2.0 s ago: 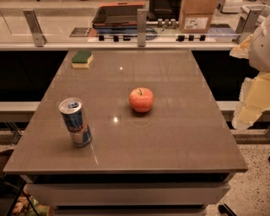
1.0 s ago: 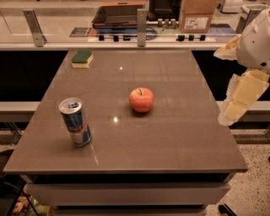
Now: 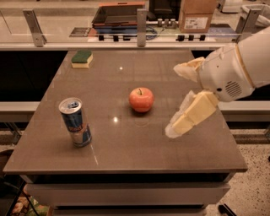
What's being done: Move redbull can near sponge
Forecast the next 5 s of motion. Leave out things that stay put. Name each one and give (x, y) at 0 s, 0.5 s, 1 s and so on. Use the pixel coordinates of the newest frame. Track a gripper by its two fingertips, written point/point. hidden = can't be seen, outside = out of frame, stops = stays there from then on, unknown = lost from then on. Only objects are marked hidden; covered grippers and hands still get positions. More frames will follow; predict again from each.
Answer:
white gripper with yellow fingers: (168, 134)/(175, 68) (147, 140)/(156, 70) (134, 140)/(147, 70) (127, 138)/(142, 69) (114, 133)/(131, 69) (100, 132)/(117, 72) (88, 139)/(105, 81) (74, 145)/(92, 86) (58, 148)/(78, 89) (54, 135)/(70, 98) (53, 127)/(67, 103)

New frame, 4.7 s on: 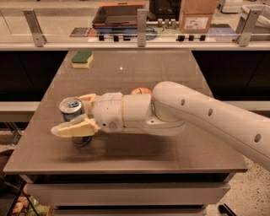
Red Bull can: (76, 122) (76, 121) (75, 120) (84, 108) (98, 92) (116, 70) (130, 55) (136, 44) (127, 32) (116, 30) (111, 31)
white gripper with yellow fingers: (52, 130)/(67, 101) (53, 126)/(66, 103) (53, 123)/(65, 104) (63, 109)/(76, 92) (78, 88)/(92, 74) (97, 65)/(111, 52) (112, 49)/(126, 37) (120, 39)/(133, 28) (110, 26)/(122, 16) (101, 24)/(111, 15) (96, 26)/(106, 17)

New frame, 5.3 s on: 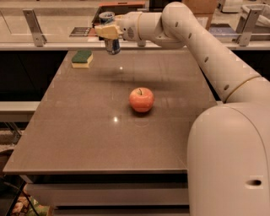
Red Bull can: (110, 33) (105, 37) (103, 41) (100, 45) (97, 48) (98, 51) (98, 52) (99, 53) (97, 53) (96, 53) (95, 54)
white gripper with yellow fingers: (95, 28)/(105, 19) (91, 33)/(100, 24) (89, 37)/(98, 28) (87, 41)/(96, 32) (84, 45)/(94, 36) (85, 47)/(95, 38) (86, 48)/(96, 39) (86, 48)/(96, 39) (84, 49)/(94, 40) (81, 51)/(93, 39) (76, 57)/(92, 35)

